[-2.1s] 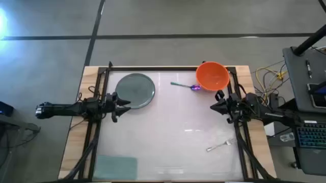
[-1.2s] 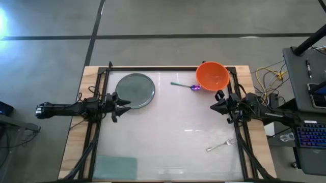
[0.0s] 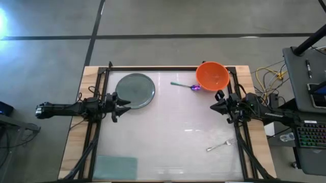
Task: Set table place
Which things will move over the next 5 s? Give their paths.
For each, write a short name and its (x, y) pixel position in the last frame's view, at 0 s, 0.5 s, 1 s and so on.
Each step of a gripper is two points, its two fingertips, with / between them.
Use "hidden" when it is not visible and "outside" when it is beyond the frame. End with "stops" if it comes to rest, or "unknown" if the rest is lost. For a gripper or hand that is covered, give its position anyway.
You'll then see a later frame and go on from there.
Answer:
robot's left gripper: (131, 104)/(131, 109) (131, 104)/(131, 109) (131, 104)/(131, 109) (131, 104)/(131, 109) (128, 97)/(127, 101) (118, 90)/(115, 95) (113, 84)/(110, 88) (116, 82)/(115, 84) (132, 85)/(132, 85) (130, 77)/(130, 77) (127, 73)/(127, 73)
robot's right gripper: (210, 107)/(210, 107) (210, 107)/(210, 107) (210, 107)/(210, 107) (211, 106)/(211, 106) (217, 83)/(217, 83) (217, 82)/(217, 82) (217, 82)/(217, 82) (217, 82)/(217, 82) (217, 83)/(217, 83) (211, 88)/(211, 88) (211, 80)/(211, 80)

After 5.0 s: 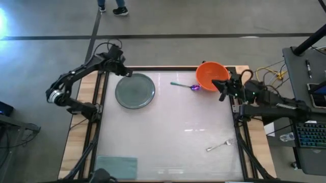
gray-green plate: (135, 91) (135, 91) (135, 91) (142, 98) (154, 111) (160, 118) (165, 123) (167, 125) stops
robot's left gripper: (127, 73)/(127, 73) (120, 73)/(120, 73) (123, 76)/(123, 76) (131, 81)/(131, 81) (142, 96)/(142, 96) (151, 107)/(151, 107) (157, 106)/(157, 106) (164, 95)/(164, 95) (155, 82)/(155, 82) (152, 87)/(152, 87) (150, 87)/(150, 87)
robot's right gripper: (211, 80)/(211, 80) (203, 75)/(203, 75) (198, 74)/(198, 74) (198, 74)/(198, 74) (198, 76)/(198, 76) (198, 80)/(198, 80) (198, 82)/(198, 82) (195, 77)/(195, 77) (201, 79)/(201, 79) (227, 70)/(227, 70) (223, 68)/(226, 67)

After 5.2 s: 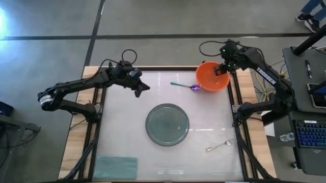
orange bowl: (212, 76) (212, 76) (212, 76) (212, 76) (212, 76) (204, 79) (191, 92) (181, 108) (173, 117) (168, 121) (166, 121)
robot's left gripper: (150, 87)/(150, 87) (149, 89)/(149, 89) (149, 88)/(149, 88) (149, 88)/(149, 88) (149, 88)/(149, 88) (149, 88)/(149, 88) (147, 95)/(147, 95) (138, 107)/(138, 107) (134, 120)/(134, 120) (134, 122)/(134, 122) (136, 123)/(136, 123)
robot's right gripper: (221, 70)/(227, 69) (220, 80)/(226, 79) (210, 91)/(214, 87) (204, 91)/(208, 87) (203, 92)/(206, 88) (202, 90)/(202, 90) (193, 107)/(193, 107) (190, 124)/(189, 124) (178, 133)/(178, 132) (175, 138)/(174, 138) (173, 139)/(173, 137)

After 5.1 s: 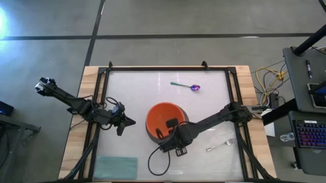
iridescent spoon: (186, 86) (186, 86) (186, 86) (186, 86) (186, 86) (186, 86) (186, 86) (186, 86) (186, 85) (180, 88) (173, 93)
robot's left gripper: (135, 123)/(135, 123) (135, 123)/(135, 123) (138, 119)/(138, 119) (146, 117)/(146, 117) (150, 120)/(150, 120) (145, 114)/(145, 114) (136, 108)/(136, 108) (137, 102)/(137, 102) (137, 101)/(137, 101) (138, 96)/(138, 96) (148, 88)/(148, 88)
robot's right gripper: (173, 137)/(173, 135) (181, 132)/(181, 128) (188, 116)/(190, 114) (193, 115)/(194, 114) (194, 113)/(196, 112) (196, 92)/(197, 91) (194, 86)/(196, 85) (195, 84)/(195, 84) (195, 89)/(195, 89) (188, 93)/(188, 93) (182, 97)/(182, 97)

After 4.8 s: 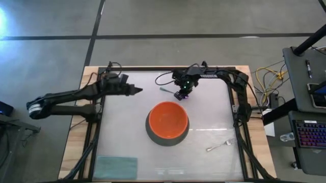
iridescent spoon: (174, 93) (172, 94) (172, 94) (171, 93) (170, 93) (170, 92) (163, 97) (156, 103) (152, 108) (156, 113) (159, 117)
robot's left gripper: (142, 89)/(142, 89) (154, 88)/(154, 88) (155, 90)/(157, 89) (158, 89)/(160, 88) (159, 90)/(159, 90) (158, 88)/(158, 88) (150, 83)/(150, 83) (133, 94)/(133, 94) (137, 104)/(137, 104) (144, 106)/(144, 106) (147, 111)/(147, 111)
robot's right gripper: (183, 96)/(183, 96) (181, 96)/(181, 96) (181, 96)/(181, 96) (181, 96)/(181, 96) (180, 96)/(180, 96) (179, 93)/(179, 93) (182, 77)/(182, 77) (182, 81)/(182, 81) (179, 88)/(179, 88) (180, 96)/(180, 96) (191, 103)/(191, 103)

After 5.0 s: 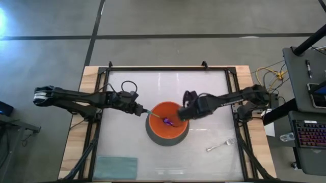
robot's left gripper: (147, 111)/(147, 111) (149, 111)/(149, 111) (149, 111)/(150, 112) (142, 113)/(143, 113) (134, 106)/(134, 107) (135, 104)/(135, 104) (139, 105)/(139, 106) (139, 104)/(139, 105) (139, 104)/(140, 104) (140, 104)/(141, 104) (142, 104)/(143, 104)
robot's right gripper: (191, 103)/(191, 103) (205, 116)/(205, 116) (211, 129)/(213, 128) (224, 140)/(227, 137) (225, 143)/(226, 139) (225, 143)/(225, 140) (224, 145)/(224, 141) (224, 150)/(223, 146) (223, 148)/(223, 144) (223, 146)/(222, 144) (220, 142)/(220, 141)

